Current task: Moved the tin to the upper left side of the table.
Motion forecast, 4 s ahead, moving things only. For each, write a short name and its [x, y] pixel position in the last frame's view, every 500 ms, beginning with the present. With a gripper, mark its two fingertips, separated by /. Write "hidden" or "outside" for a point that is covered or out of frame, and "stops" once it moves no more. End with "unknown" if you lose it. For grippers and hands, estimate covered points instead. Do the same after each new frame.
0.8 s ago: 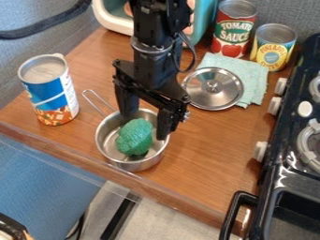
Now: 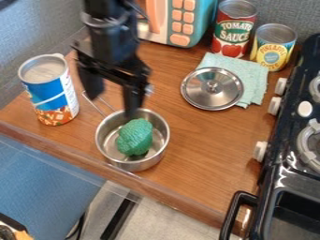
blue soup can: [50, 90] [50, 90] [50, 90] [50, 88] [51, 81] [67, 69] [86, 57] [102, 46] [106, 42]
black robot gripper: [94, 97]/[130, 116] [41, 99]/[76, 114] [10, 105]/[43, 119] [6, 101]/[38, 112] [15, 89]/[48, 98] [35, 78]/[63, 87] [57, 65]/[81, 74] [74, 50]/[98, 59] [78, 44]/[103, 53]

